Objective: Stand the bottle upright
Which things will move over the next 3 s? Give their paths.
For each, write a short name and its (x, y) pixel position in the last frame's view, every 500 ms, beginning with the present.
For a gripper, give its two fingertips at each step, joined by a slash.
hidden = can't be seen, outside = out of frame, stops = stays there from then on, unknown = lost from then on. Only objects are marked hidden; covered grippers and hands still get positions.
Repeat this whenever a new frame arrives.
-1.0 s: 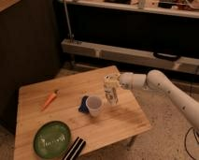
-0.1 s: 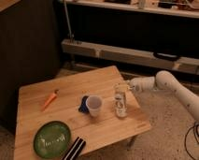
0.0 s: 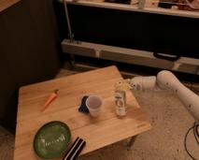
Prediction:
white labeled bottle: (121, 100) (118, 88) (111, 84) (104, 82) (102, 80) stops
robot's right gripper: (115, 85)/(115, 84) (112, 75)/(113, 73) (106, 74)/(107, 72) (98, 73)/(99, 71) (97, 72)/(97, 71) (95, 76)/(99, 66) (95, 79)/(102, 64)

